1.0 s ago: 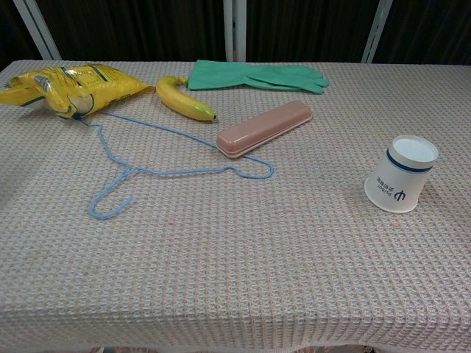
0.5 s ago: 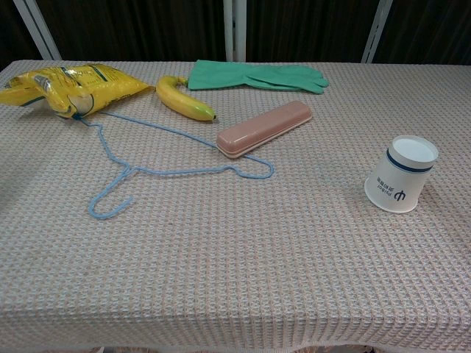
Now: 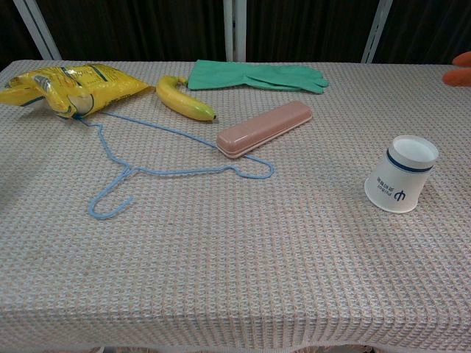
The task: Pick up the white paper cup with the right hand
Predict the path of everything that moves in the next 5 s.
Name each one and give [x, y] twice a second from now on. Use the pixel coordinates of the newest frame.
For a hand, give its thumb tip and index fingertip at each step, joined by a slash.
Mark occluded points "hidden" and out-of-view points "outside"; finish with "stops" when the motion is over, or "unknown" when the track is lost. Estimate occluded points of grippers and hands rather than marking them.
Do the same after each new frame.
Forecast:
white paper cup: [400, 175] [400, 175] [400, 175] [405, 168] [408, 136] [425, 140] [431, 166] stops
right robot hand: [470, 140]/[443, 78] [431, 195]/[327, 146] [425, 193]/[360, 163] [425, 183]/[389, 160] [412, 155]/[400, 114] [431, 154]/[432, 120] [444, 190]/[430, 98] [445, 191]/[400, 100] [430, 194]/[379, 107] [415, 196]/[372, 113] [403, 187]/[369, 112]

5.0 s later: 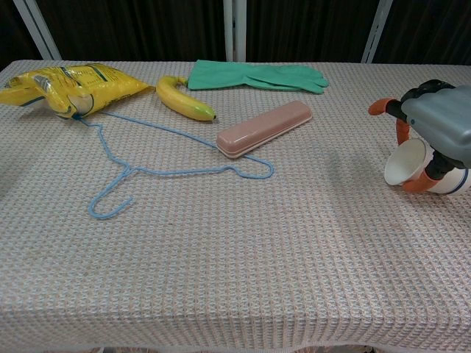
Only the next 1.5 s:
white paper cup: [428, 167] [397, 145] [416, 158] [424, 173]
right robot hand: [403, 187]/[369, 112] [378, 154]/[367, 72] [406, 164]/[400, 79] [415, 188]/[408, 93]

